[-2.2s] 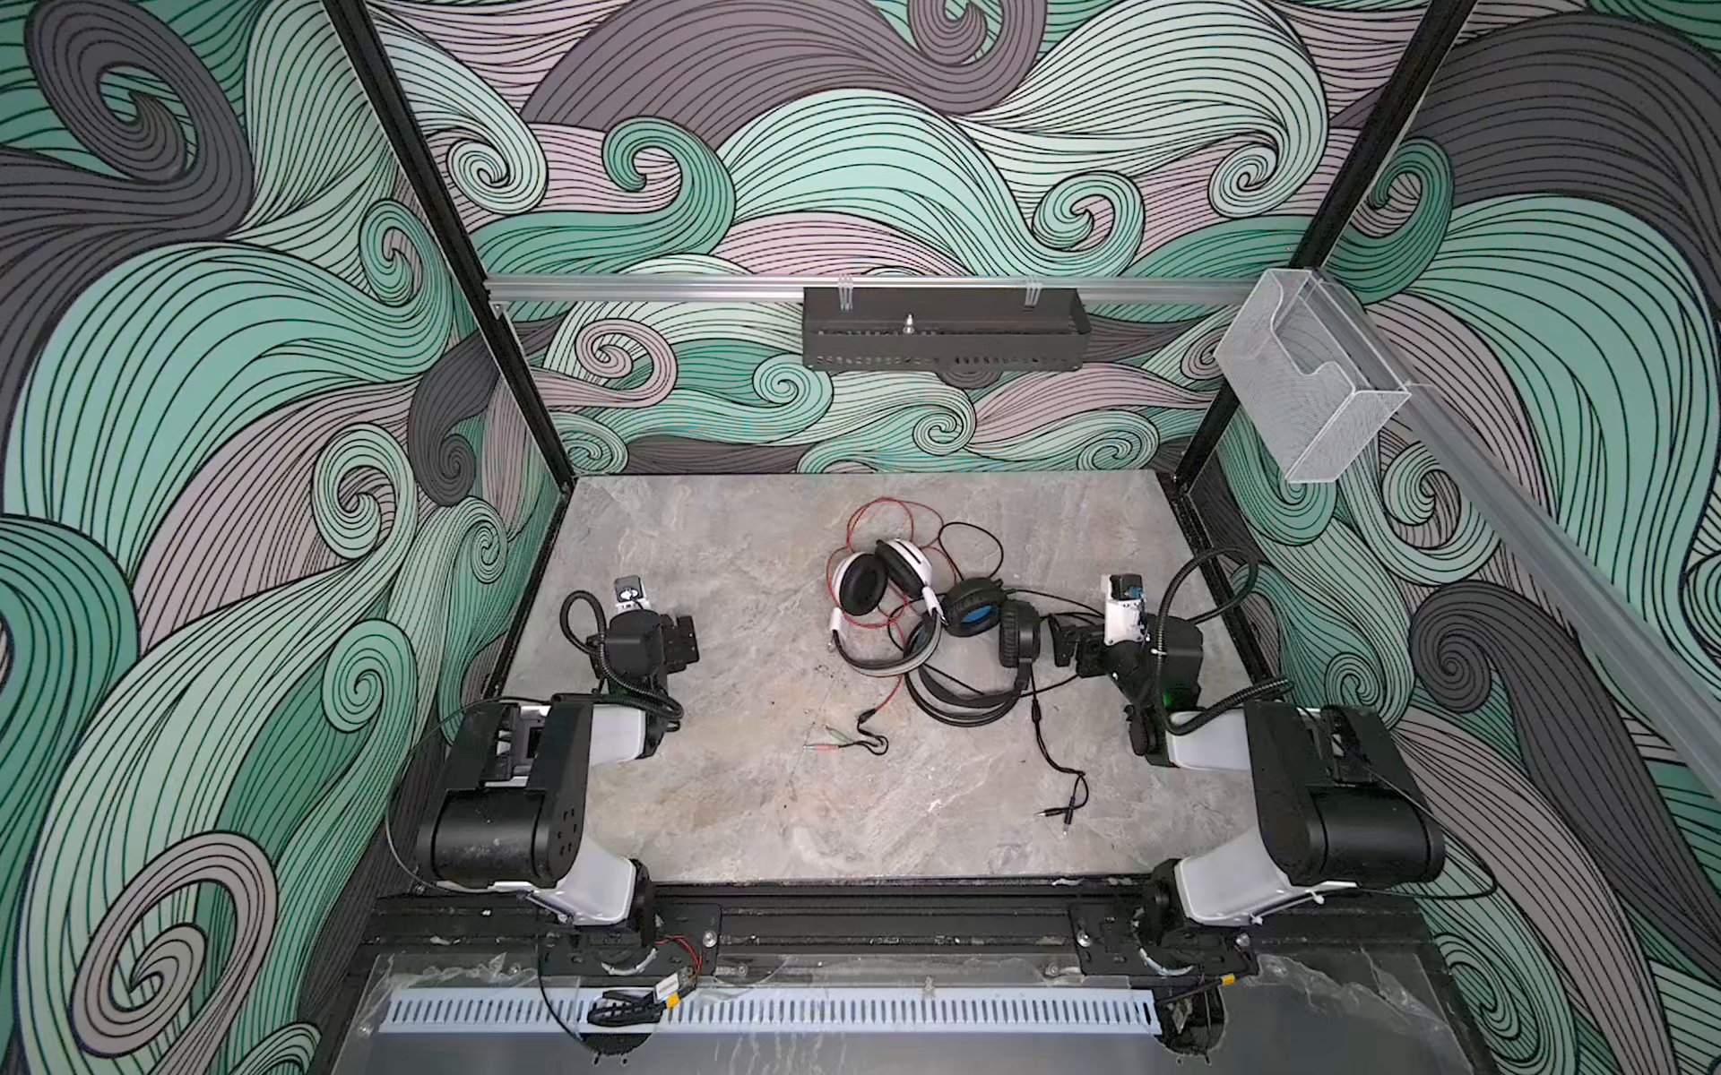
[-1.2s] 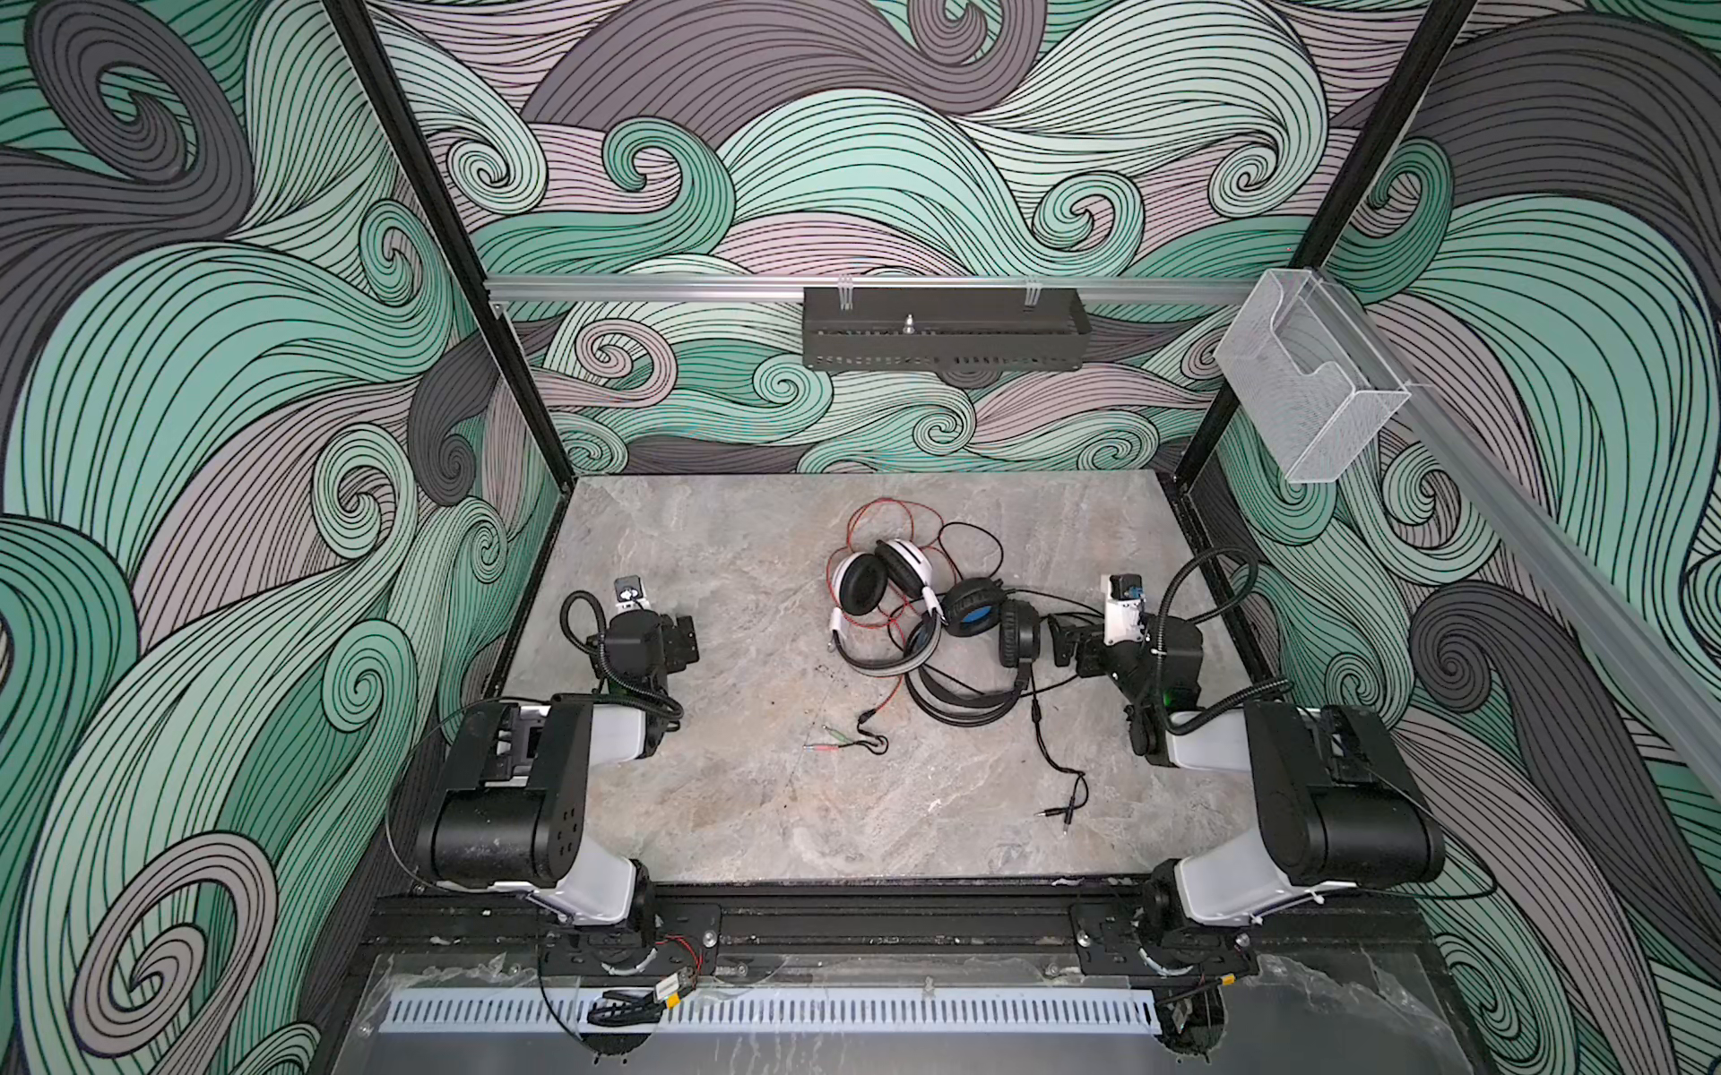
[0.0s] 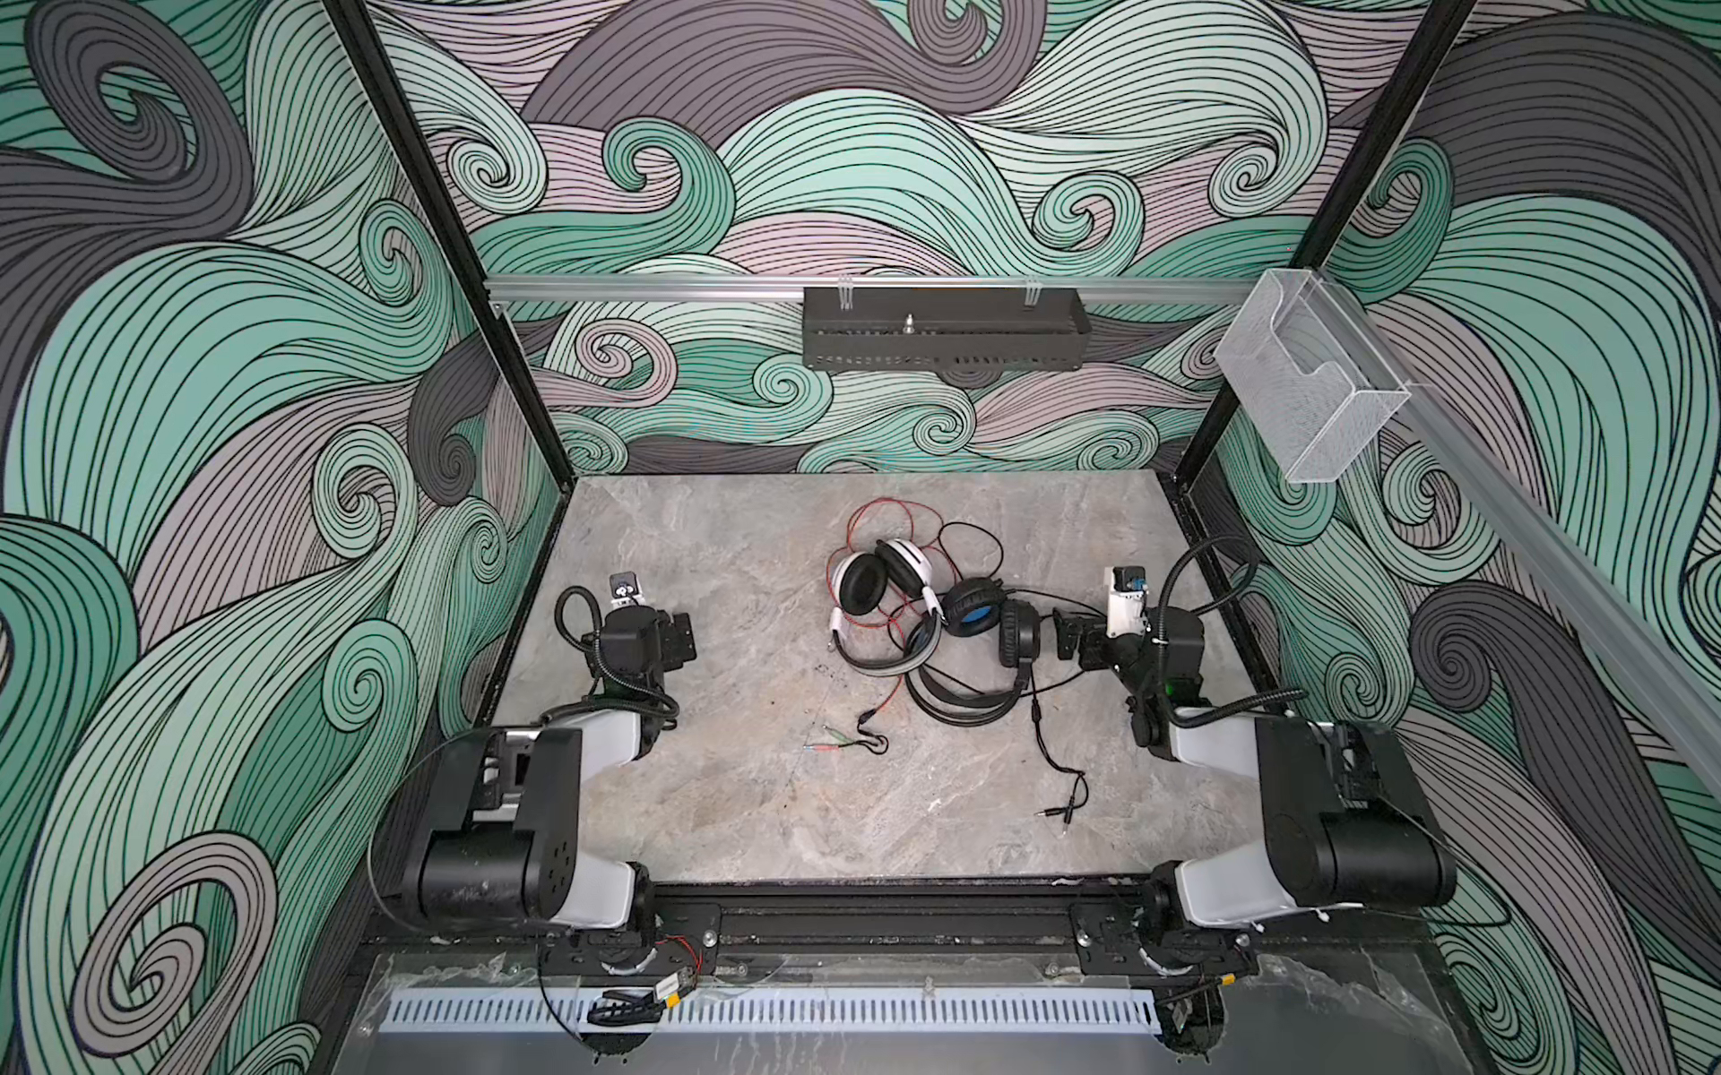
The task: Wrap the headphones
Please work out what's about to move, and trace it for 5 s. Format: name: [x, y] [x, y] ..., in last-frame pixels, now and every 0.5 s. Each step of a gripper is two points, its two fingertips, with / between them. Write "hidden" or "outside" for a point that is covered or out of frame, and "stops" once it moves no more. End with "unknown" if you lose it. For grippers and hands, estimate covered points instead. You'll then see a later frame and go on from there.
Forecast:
white headphones with red cable: [885, 605] [885, 605] [885, 605] [885, 605] [885, 605] [885, 607] [876, 616] [853, 619] [828, 607] [801, 603] [803, 590]
robot's left gripper: [608, 631]/[672, 617] [595, 611]/[665, 593] [685, 613]/[751, 593] [819, 645]/[874, 651] [886, 642]/[931, 653] [907, 660]/[935, 667] [920, 666]/[928, 668] [914, 646]/[916, 646] [867, 603]/[868, 602] [848, 586]/[850, 586] [847, 560]/[848, 559]
robot's right gripper: [1054, 611]/[1114, 605] [1048, 542]/[1114, 539] [979, 563]/[1044, 561] [988, 635]/[1053, 625] [998, 661]/[1061, 646] [1000, 662]/[1063, 646] [1001, 659]/[1064, 644] [1001, 651]/[1064, 635] [983, 642]/[1039, 616] [960, 610]/[1008, 564] [955, 608]/[1000, 553]

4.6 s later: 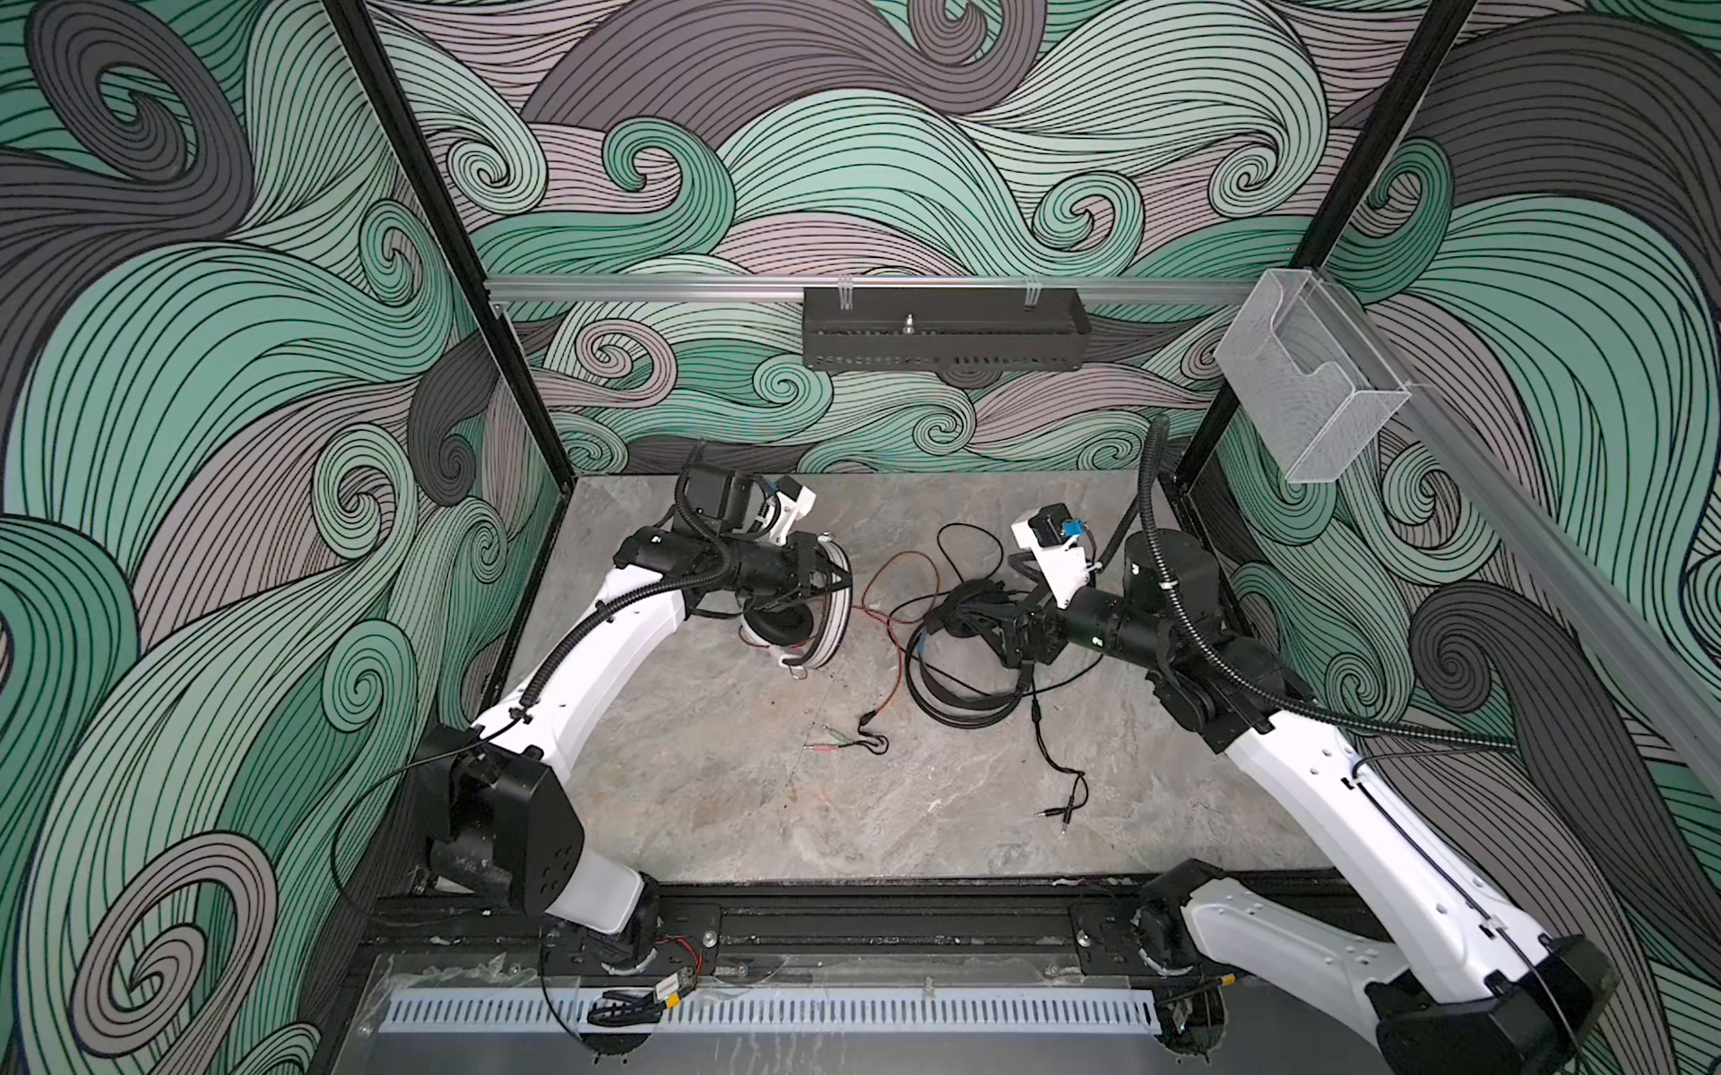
white headphones with red cable: [796, 602] [805, 587] [824, 576] [866, 576] [920, 581] [965, 582] [987, 540] [998, 488] [1000, 463] [1005, 470] [1009, 489]
robot's left gripper: [848, 583]/[849, 582] [848, 550]/[848, 549] [868, 537]/[869, 535] [907, 525]/[908, 523] [915, 511]/[916, 509] [859, 527]/[882, 493] [839, 636]/[874, 635] [865, 595]/[907, 609] [900, 582]/[944, 597] [930, 564]/[932, 564] [788, 508]/[789, 508]
robot's right gripper: [960, 610]/[1007, 562] [949, 605]/[994, 554] [906, 615]/[936, 572] [890, 632]/[911, 589] [893, 602]/[903, 585] [906, 604]/[907, 601] [926, 555]/[928, 553] [955, 444]/[958, 443] [940, 455]/[942, 453] [942, 459]/[944, 457] [954, 490]/[956, 488]

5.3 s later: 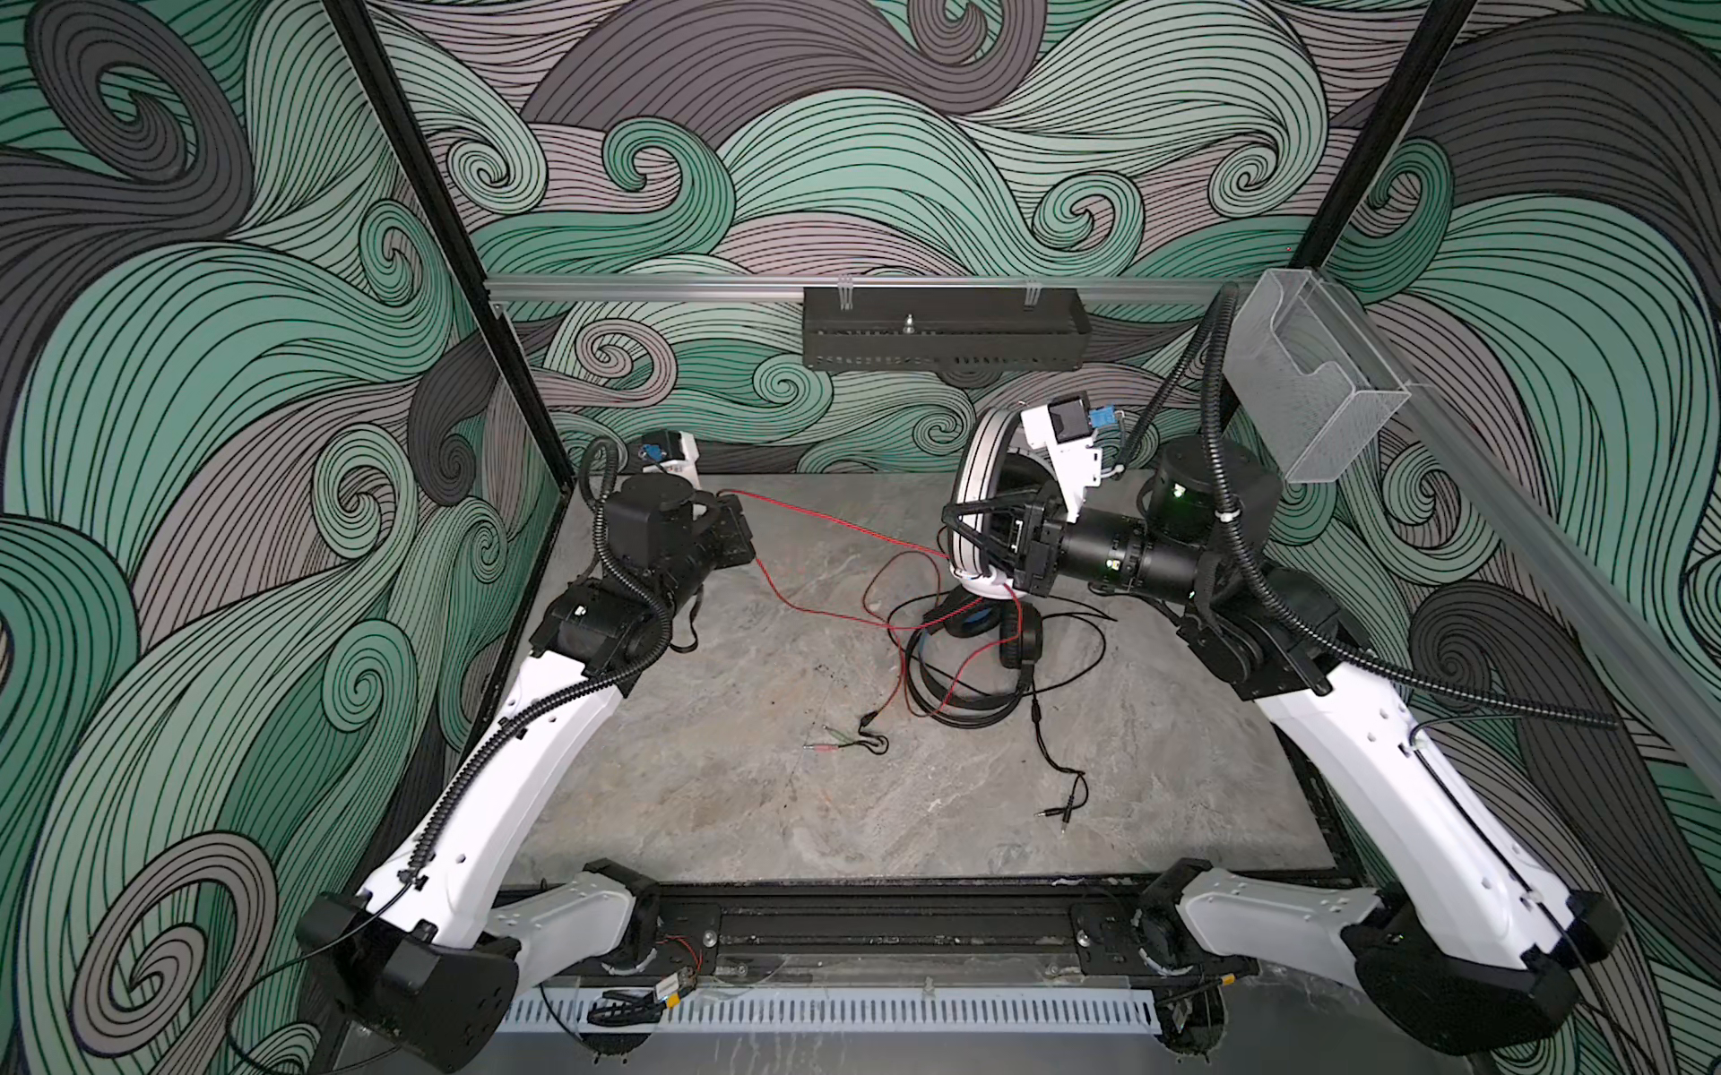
white headphones with red cable: [1006, 505] [1013, 501] [1030, 485] [1032, 475] [1044, 473] [1043, 477] [1039, 483] [1040, 486] [1048, 496] stops
robot's left gripper: [732, 503]/[733, 502] [605, 533]/[607, 532] [562, 569]/[563, 567] [569, 600]/[570, 599] [656, 611]/[707, 579] [810, 564]/[853, 579] [940, 542]/[975, 565] [967, 558]/[968, 558] [700, 499]/[701, 499] [524, 631]/[525, 630] [692, 555]/[749, 552]
robot's right gripper: [946, 512]/[948, 510] [955, 524]/[957, 521] [995, 497]/[996, 494] [1002, 485]/[1003, 483] [997, 471]/[999, 469] [987, 477]/[989, 476] [983, 482]/[985, 481] [983, 483]/[985, 482] [993, 499]/[995, 498] stops

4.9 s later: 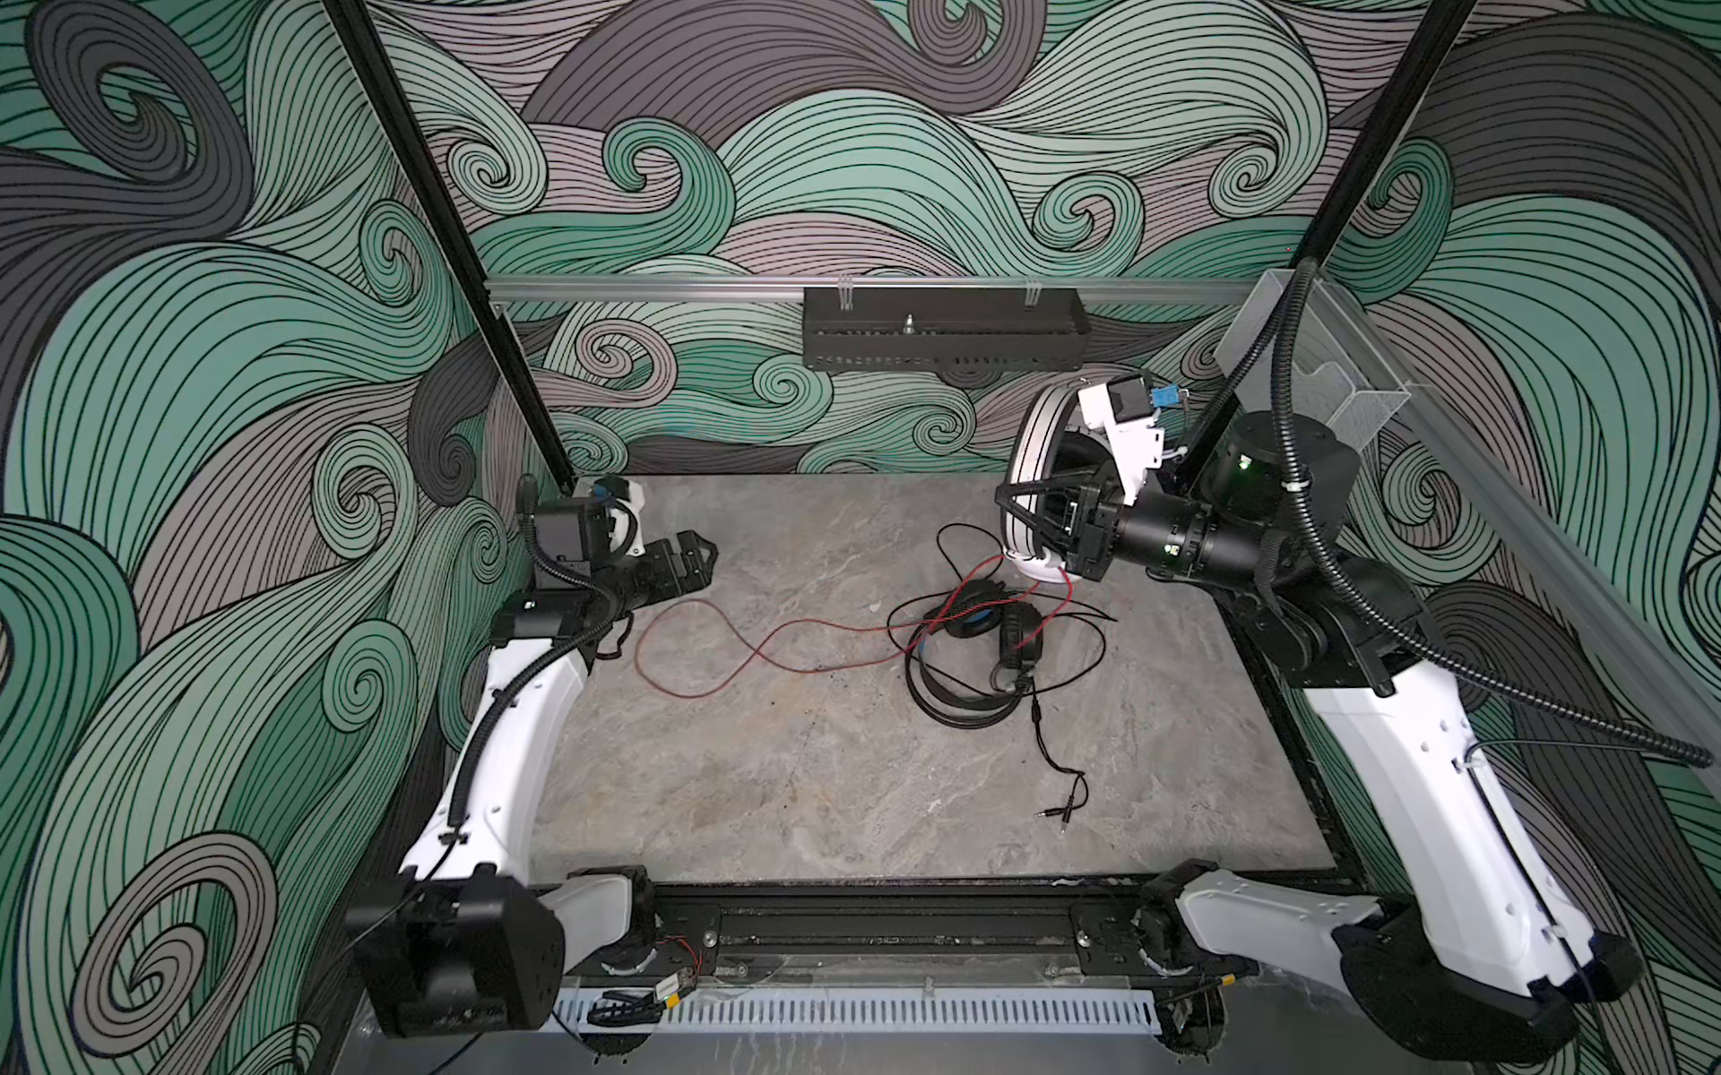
white headphones with red cable: [1057, 486] [1046, 484] [1045, 486] [1049, 493] [1049, 508] stops
robot's left gripper: [652, 568]/[711, 550] [872, 532]/[916, 559] [970, 552]/[1004, 573] [994, 561]/[994, 561] [887, 509]/[910, 520] [957, 583]/[981, 606] [996, 575]/[1008, 585] [956, 575]/[957, 576] [967, 580]/[1003, 618] [1002, 592]/[1003, 593] [797, 522]/[798, 522]
robot's right gripper: [1000, 492]/[1002, 490] [989, 488]/[991, 486] [986, 490]/[989, 489] [991, 495]/[993, 493] [991, 510]/[993, 509] [991, 511]/[993, 510] [992, 511]/[994, 510] [992, 512]/[994, 510] [986, 525]/[988, 523] stops

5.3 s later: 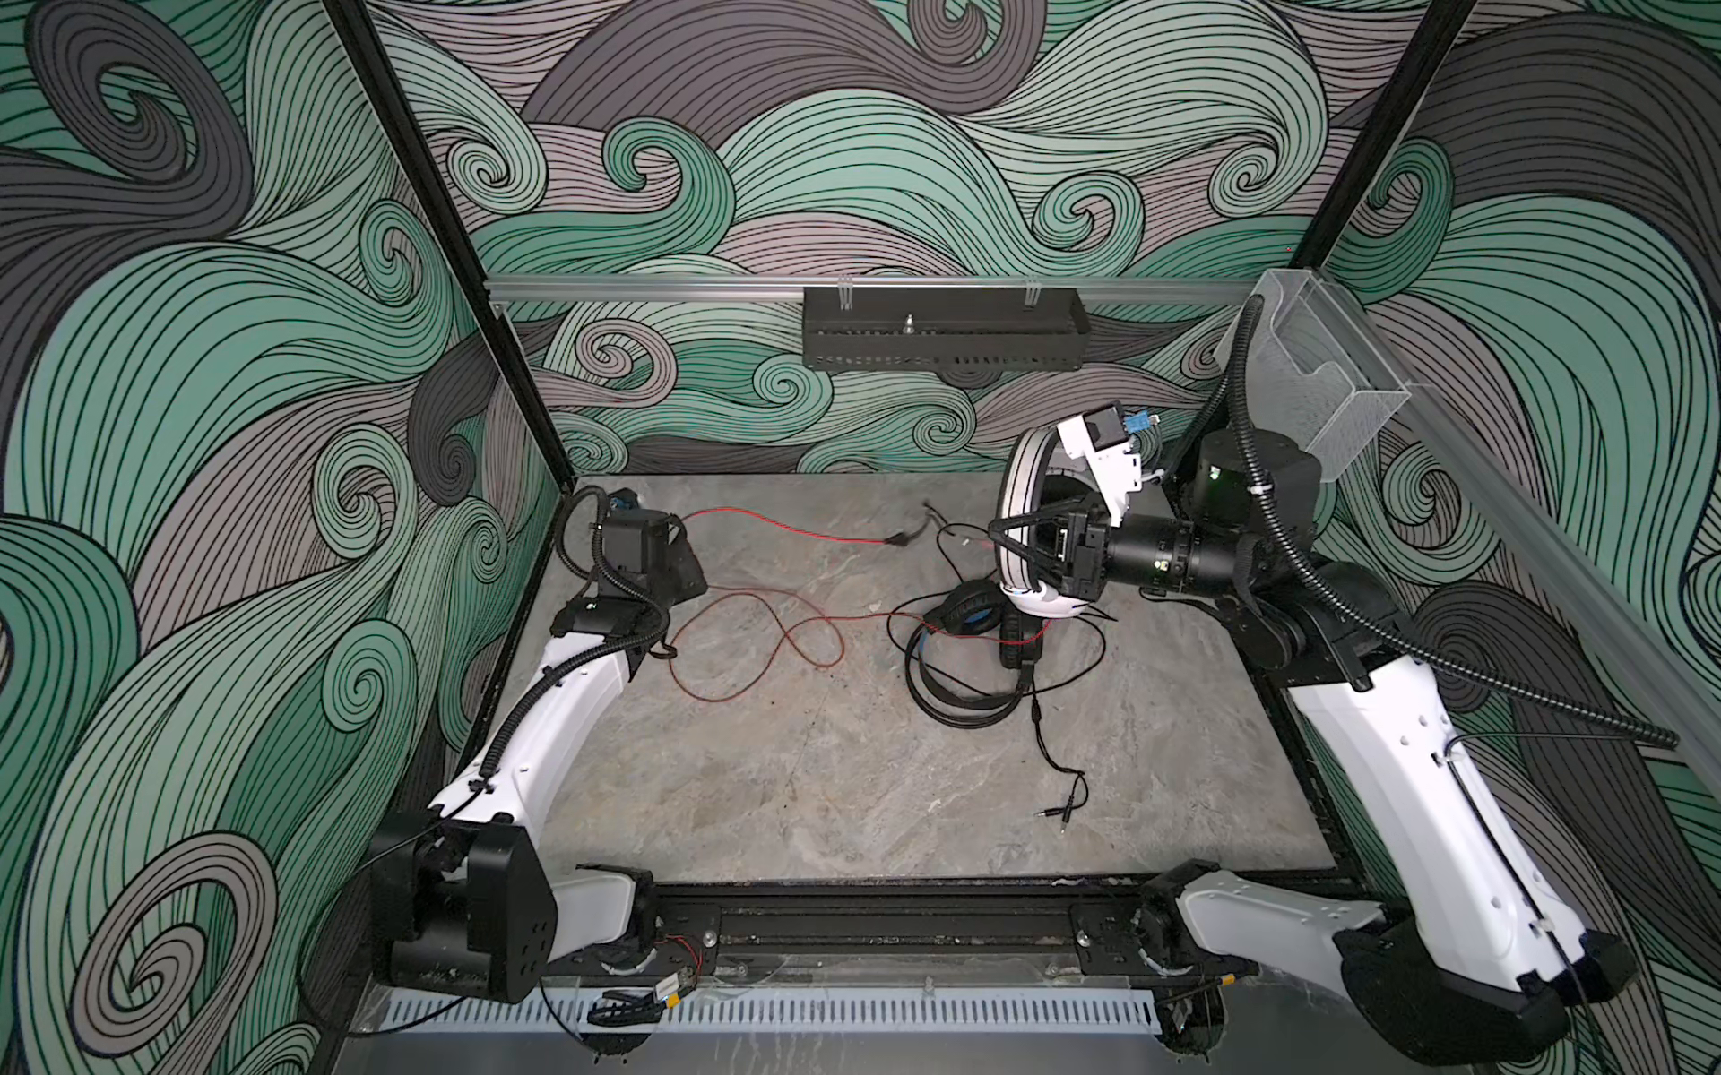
white headphones with red cable: [1051, 521] [994, 580] [937, 640] [879, 699] [839, 718] [839, 718] [839, 718] [841, 705] [846, 609] [843, 572] [837, 553]
robot's left gripper: [678, 563]/[679, 563] [720, 596]/[753, 588] [642, 685]/[710, 659] [616, 717]/[681, 679] [631, 719]/[693, 681] [700, 746]/[762, 719] [753, 751]/[786, 741] [766, 733]/[768, 732] [754, 582]/[756, 583] [736, 531]/[738, 532] [725, 512]/[727, 513]
robot's right gripper: [991, 529]/[993, 528] [993, 530]/[995, 529] [865, 620]/[868, 618] [812, 723]/[815, 721] [786, 747]/[810, 727] [839, 645]/[880, 606] [910, 652]/[957, 618] [939, 632]/[989, 600] [963, 681]/[999, 629] [936, 677]/[962, 622] [914, 651]/[939, 605]

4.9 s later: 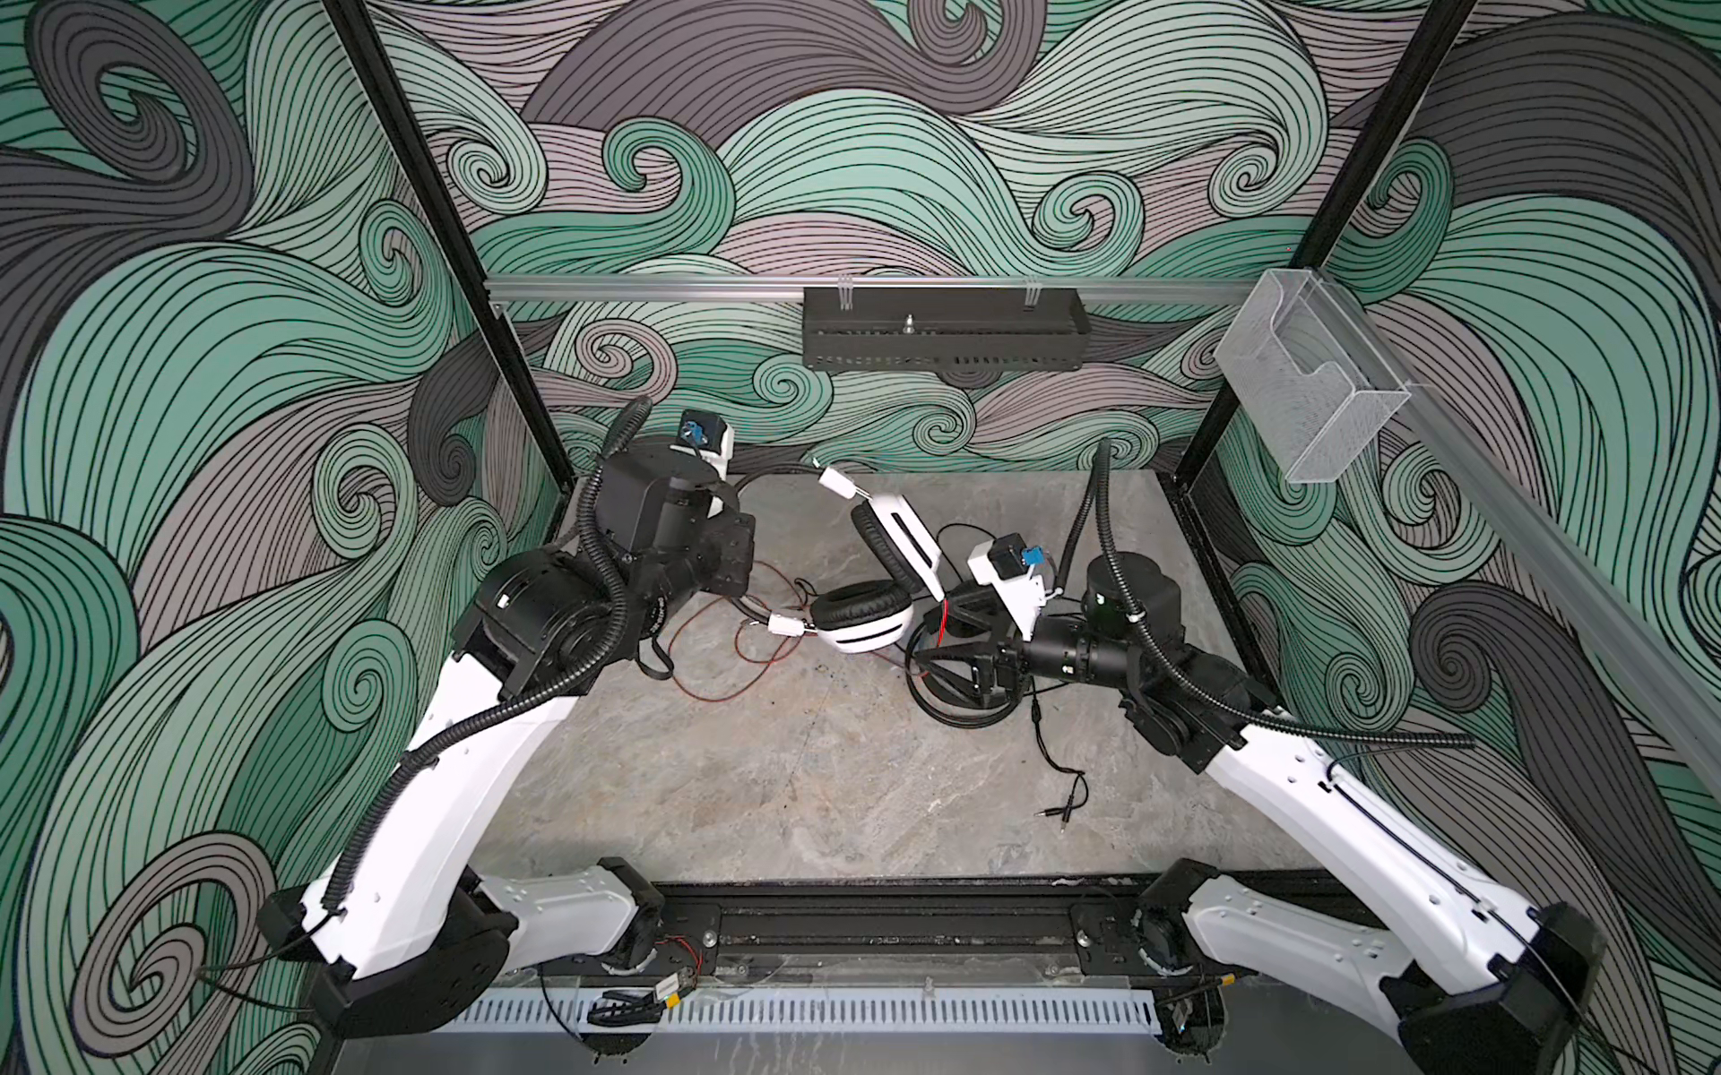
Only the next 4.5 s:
white headphones with red cable: [839, 559] [829, 529] [818, 507] [805, 514] [798, 525] [792, 558] [806, 607] [855, 678] [882, 707] [901, 680]
robot's left gripper: [728, 519]/[730, 519] [708, 487]/[710, 487] [694, 475]/[697, 476] [679, 488]/[682, 488] [672, 494]/[675, 494] [655, 514]/[658, 513] [713, 573]/[715, 573] [768, 632]/[769, 633] [797, 644]/[799, 645] [807, 627]/[809, 627]
robot's right gripper: [917, 656]/[943, 607] [900, 637]/[921, 603] [905, 632]/[913, 619] [889, 643]/[906, 617] [890, 640]/[891, 638] [1006, 579]/[1007, 577] [932, 547]/[933, 544] [893, 565]/[894, 562] [905, 582]/[928, 531] [928, 564]/[980, 489]

